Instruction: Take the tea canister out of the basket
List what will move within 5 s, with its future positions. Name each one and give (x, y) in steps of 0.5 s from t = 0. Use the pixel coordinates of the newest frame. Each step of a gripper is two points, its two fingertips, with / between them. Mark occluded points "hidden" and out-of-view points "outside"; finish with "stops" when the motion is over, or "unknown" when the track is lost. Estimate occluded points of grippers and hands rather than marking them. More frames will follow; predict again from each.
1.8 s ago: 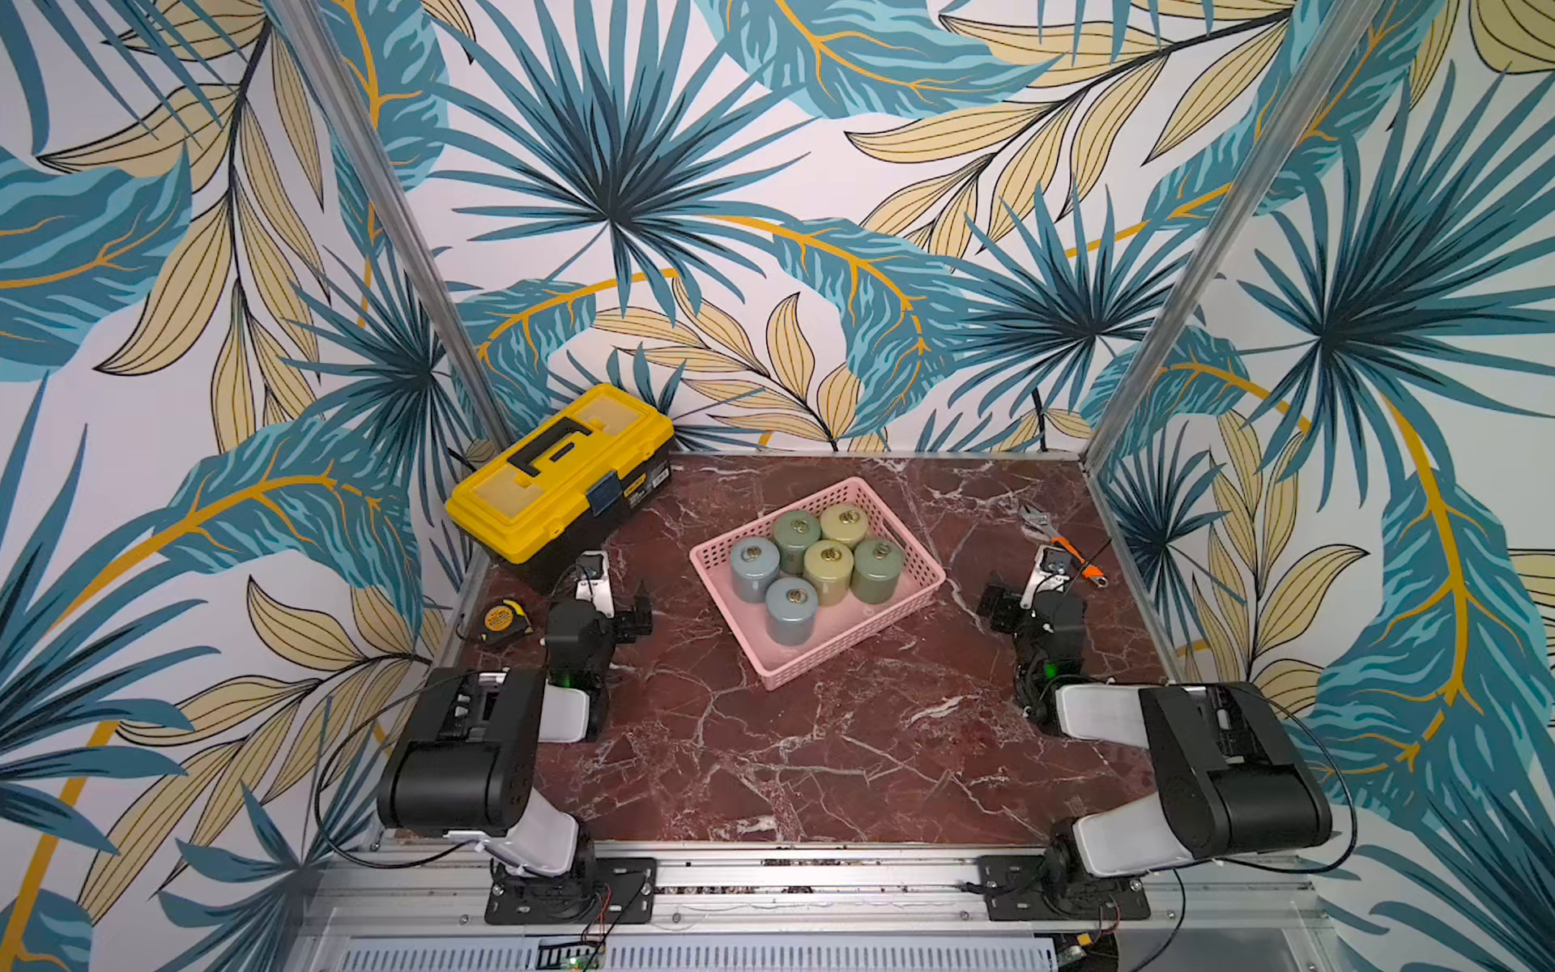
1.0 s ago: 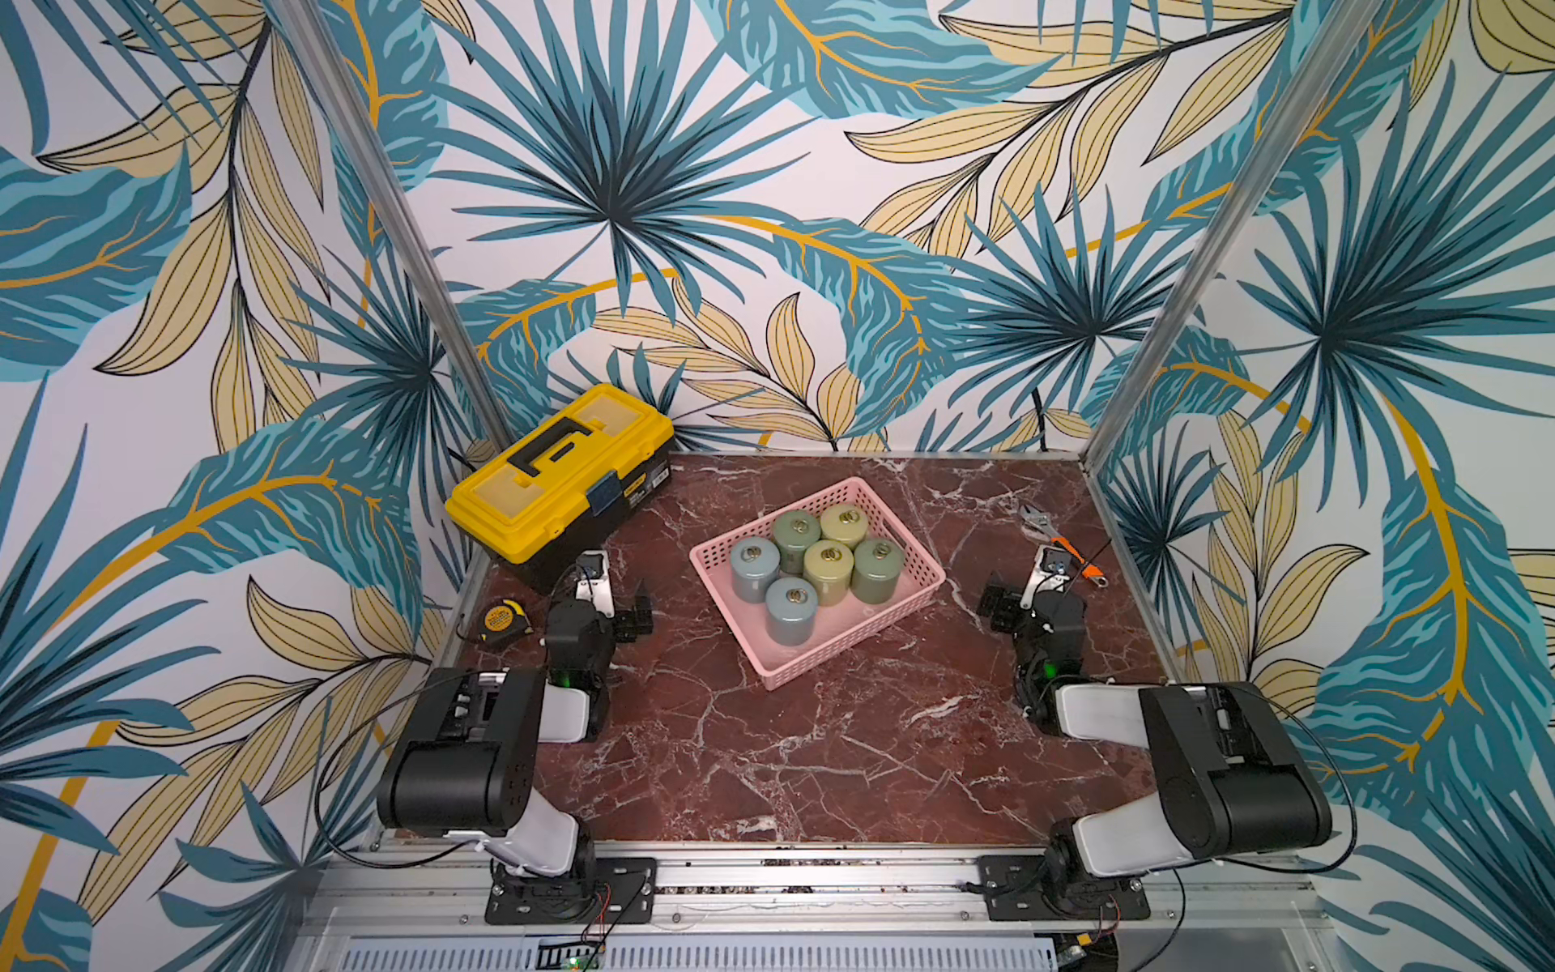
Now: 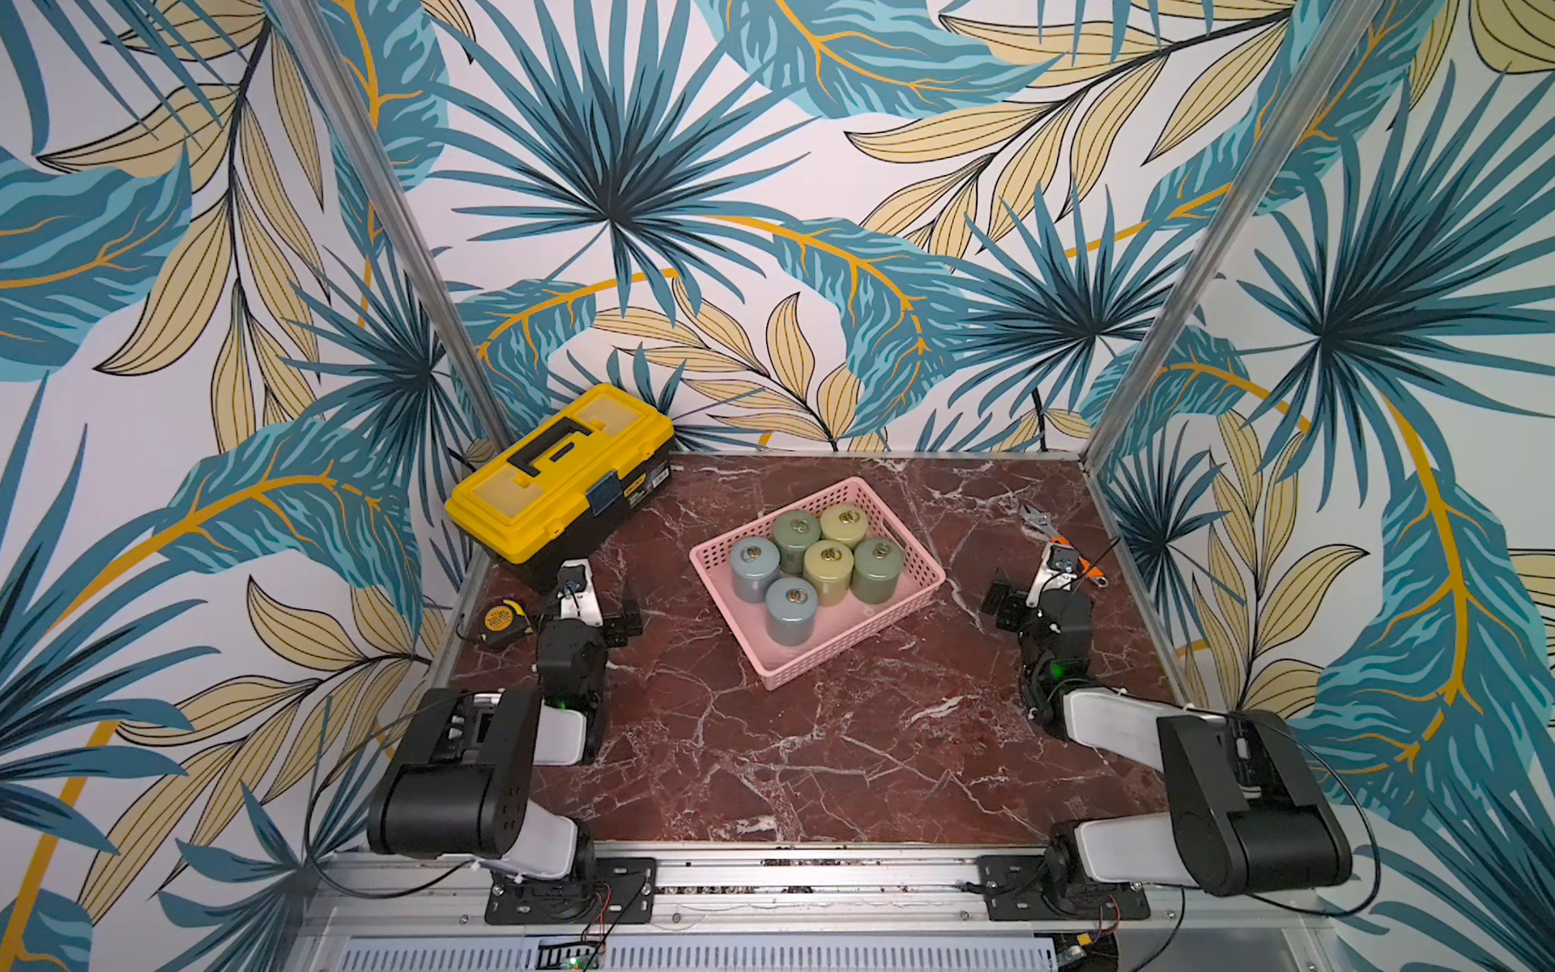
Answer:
green tea canister: (877, 569) (877, 569) (877, 569) (877, 569) (877, 569) (877, 569) (877, 569) (877, 578) (877, 592) stops
yellow tea canister: (843, 532) (843, 532) (843, 532) (843, 532) (843, 532) (843, 532) (843, 532) (851, 538) (863, 549) stops
left gripper: (634, 600)/(605, 600) (629, 590)/(603, 574) (655, 595)/(634, 571) (696, 614)/(679, 585) (726, 628)/(709, 596) (742, 630)/(725, 598) (746, 632)/(729, 600) (748, 626)/(733, 596) (739, 630)/(728, 599) (726, 630)/(717, 599) (722, 629)/(713, 598)
right gripper: (986, 600)/(1013, 586) (993, 578)/(1008, 549) (974, 566)/(983, 532) (948, 558)/(956, 525) (932, 550)/(941, 519) (917, 552)/(926, 521) (914, 554)/(921, 522) (917, 573)/(923, 542) (920, 596)/(925, 562) (919, 605)/(924, 571) (918, 608)/(923, 574)

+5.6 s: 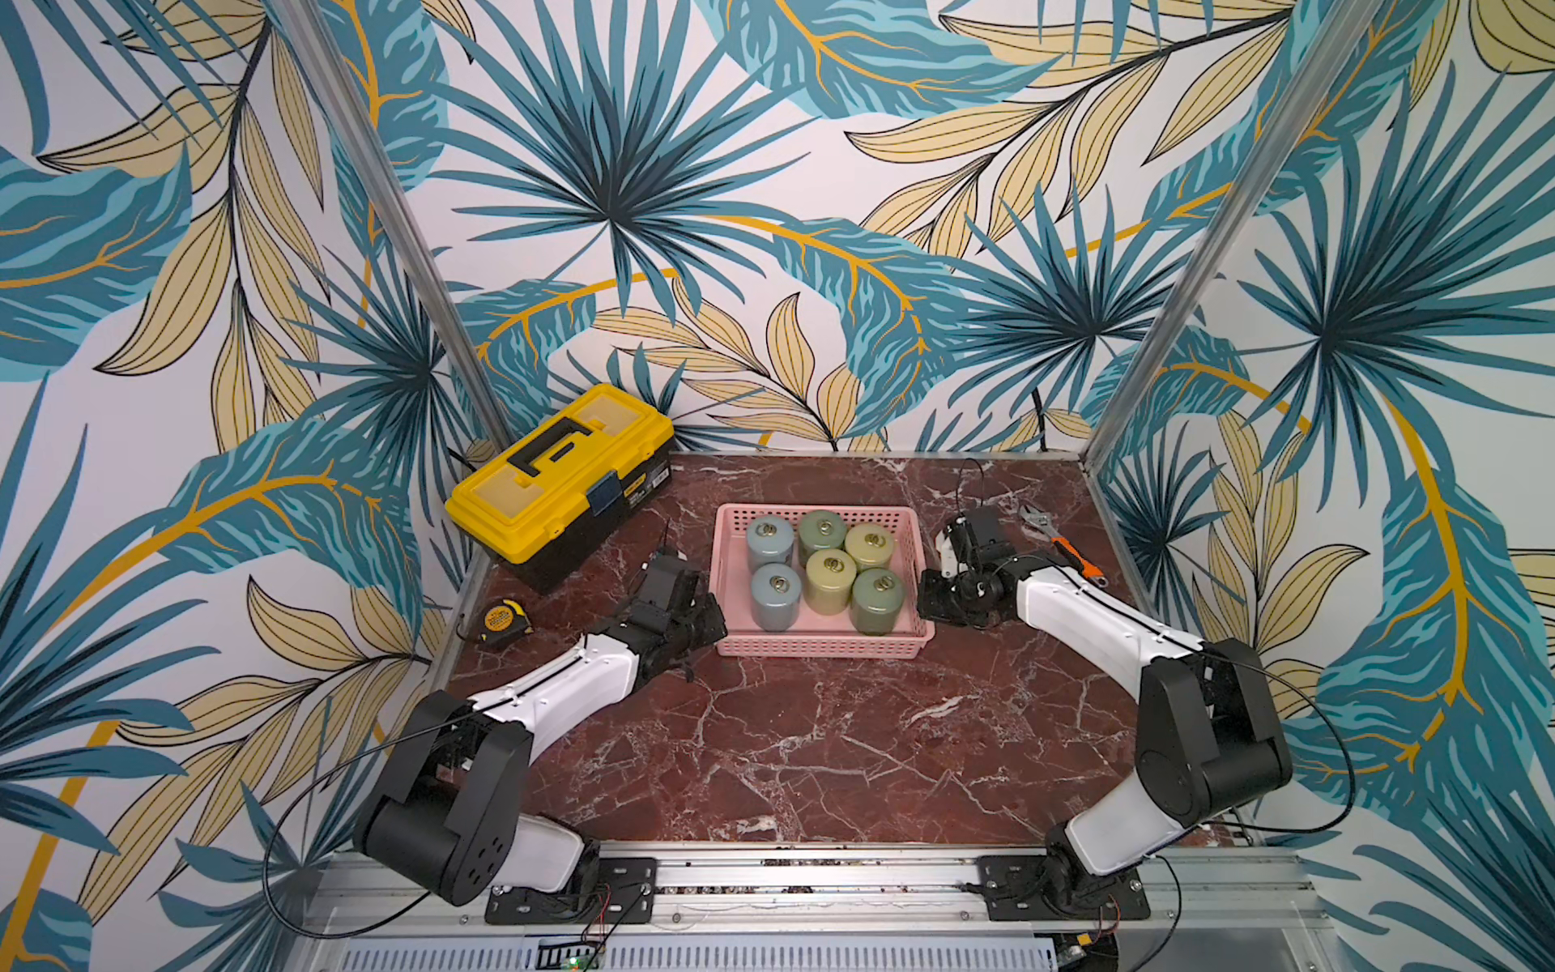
left gripper: (724, 629)/(714, 598) (724, 637)/(714, 605) (731, 622)/(717, 588) (718, 654)/(713, 615) (707, 681)/(709, 637) stops
right gripper: (918, 610)/(923, 576) (921, 612)/(926, 578) (914, 605)/(921, 571) (904, 616)/(901, 576) (894, 624)/(881, 580) (879, 620)/(865, 578) (867, 618)/(852, 577) (865, 619)/(851, 580) (866, 619)/(851, 580) (869, 614)/(855, 575) (874, 608)/(859, 569)

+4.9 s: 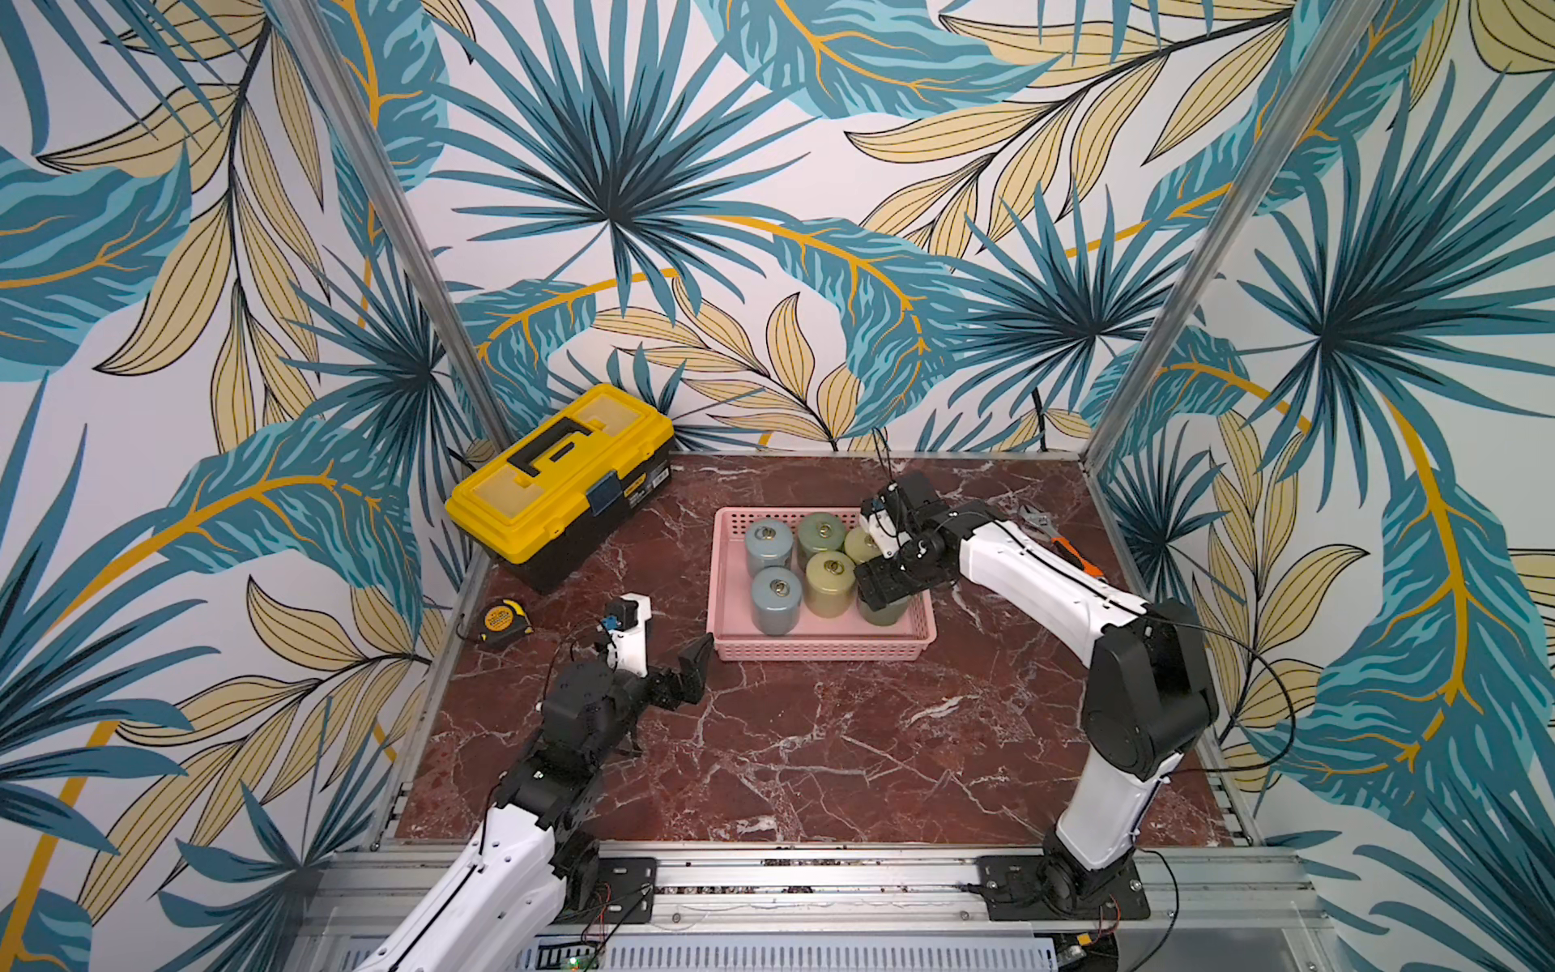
green tea canister: (882, 593) (889, 583) (889, 603) (879, 663) (862, 722) (842, 771) (832, 796) stops
right gripper: (872, 610)/(858, 571) (880, 603)/(865, 559) (882, 627)/(865, 583) (873, 692)/(851, 649) (859, 754)/(832, 711) (840, 809)/(810, 765) (828, 843)/(798, 794) (824, 846)/(797, 792) (824, 848)/(797, 792) (821, 843)/(796, 787) (822, 825)/(799, 770)

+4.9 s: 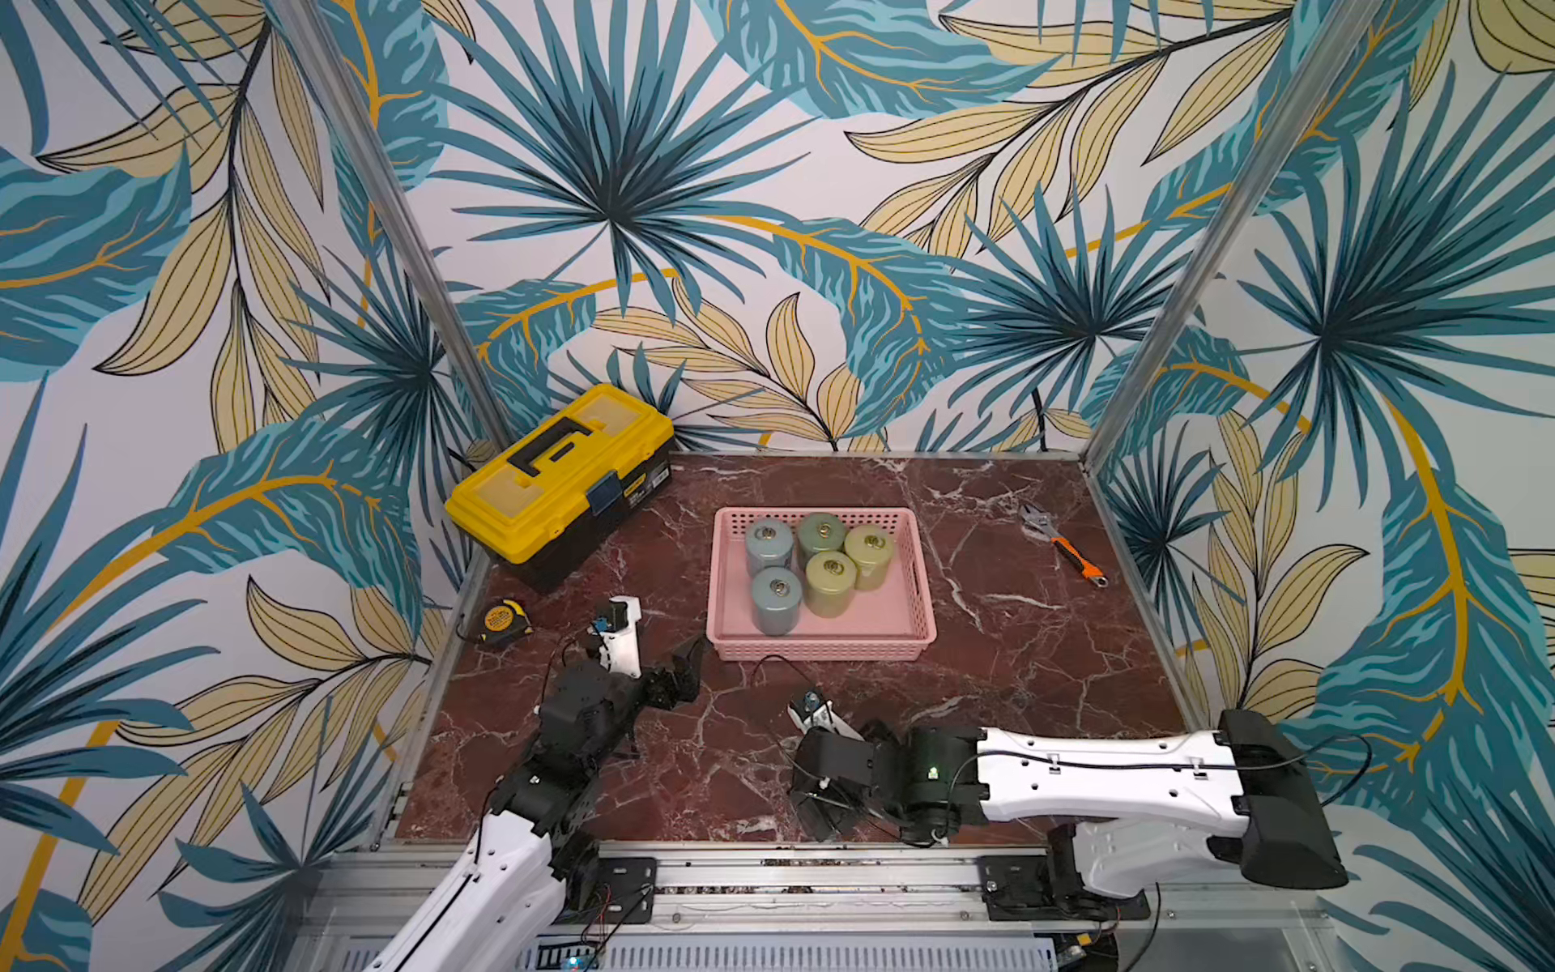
left gripper: (697, 690)/(705, 637) (702, 663)/(709, 612) (745, 648)/(749, 602) (775, 637)/(778, 593) (787, 633)/(793, 588) (799, 628)/(806, 582) (802, 624)/(806, 581) (802, 622)/(804, 581) (801, 618)/(803, 576) (797, 613)/(801, 569) (792, 636)/(798, 589)
right gripper: (819, 838)/(794, 782) (836, 770)/(816, 722) (889, 731)/(876, 684) (917, 706)/(907, 659) (907, 702)/(896, 655) stops

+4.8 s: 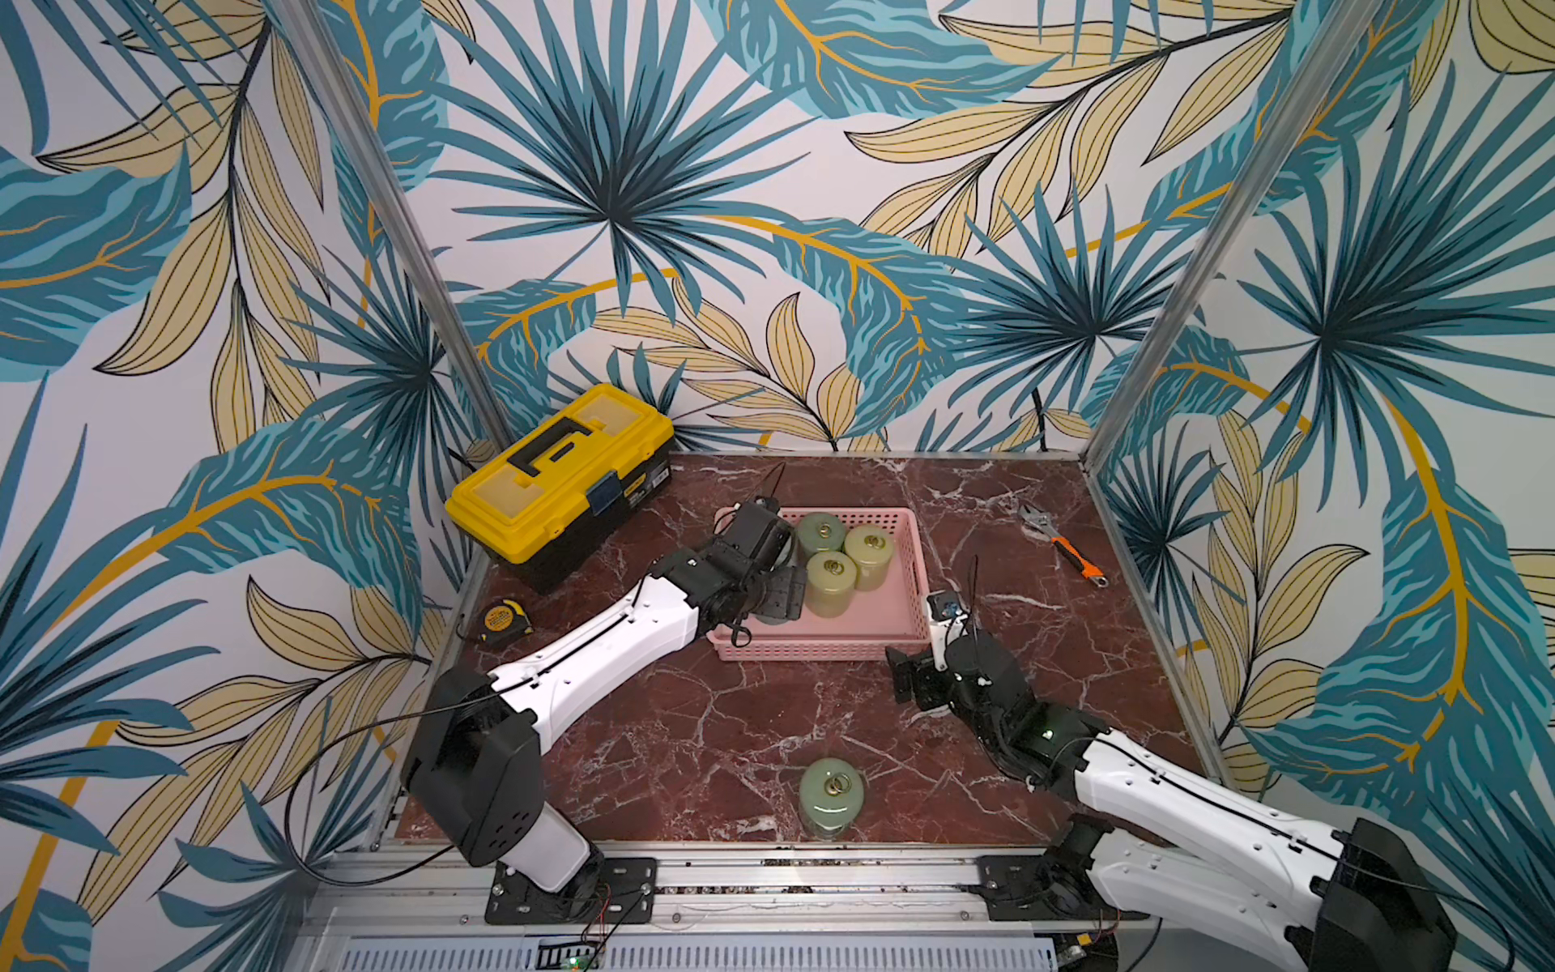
blue tea canister: (773, 590) (765, 637) (753, 697) (751, 753) (755, 780) stops
left gripper: (794, 615)/(799, 569) (787, 668)/(797, 620) (770, 734)/(782, 680) (770, 790)/(776, 730) (785, 818)/(779, 757) (787, 826)/(780, 765) (787, 827)/(780, 767) (787, 831)/(780, 765) (778, 821)/(776, 752) (741, 750)/(746, 691) (731, 695)/(736, 644)
right gripper: (899, 700)/(887, 651) (901, 700)/(889, 649) (901, 700)/(889, 649) (901, 700)/(889, 649) (901, 700)/(889, 649) (901, 700)/(889, 649) (901, 700)/(889, 649) (901, 700)/(889, 649) (898, 695)/(885, 643) (878, 669)/(863, 623) (855, 639)/(843, 593)

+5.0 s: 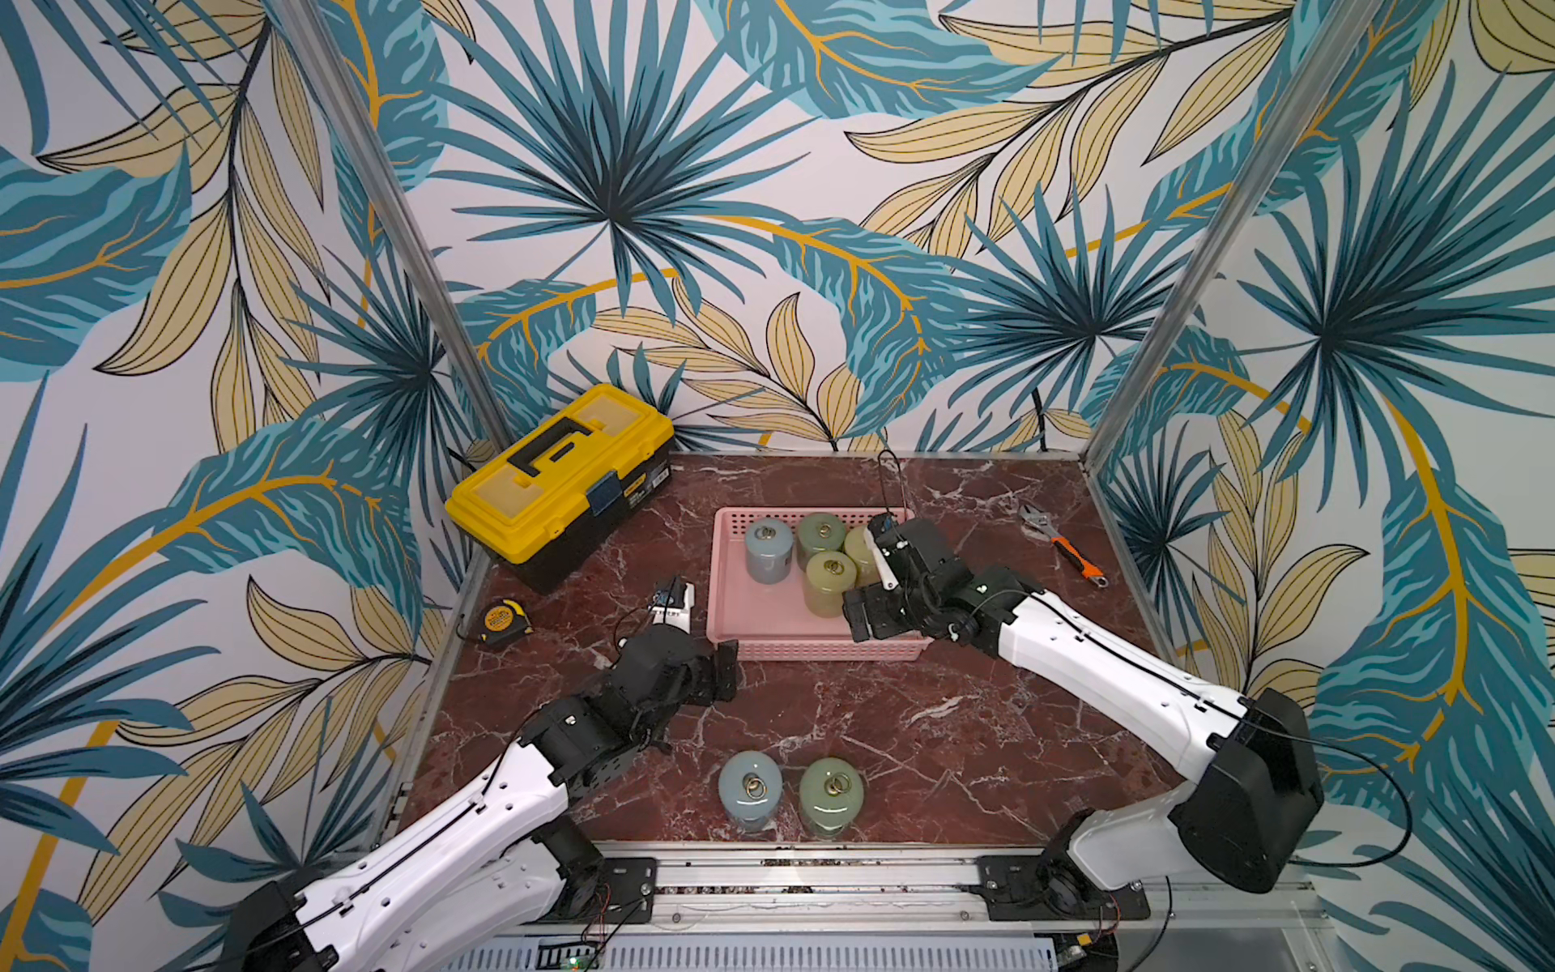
yellow tea canister: (831, 583) (831, 583) (831, 583) (830, 583) (829, 583) (829, 583) (829, 585) (836, 586) (848, 580) (867, 605) (887, 644)
right gripper: (855, 639)/(843, 593) (839, 619)/(827, 571) (823, 607)/(811, 560) (812, 599)/(803, 556) (808, 596)/(800, 555) (807, 595)/(799, 554) (808, 597)/(801, 555) (815, 596)/(808, 554) (828, 591)/(819, 548) (851, 622)/(841, 574) (872, 666)/(860, 615)

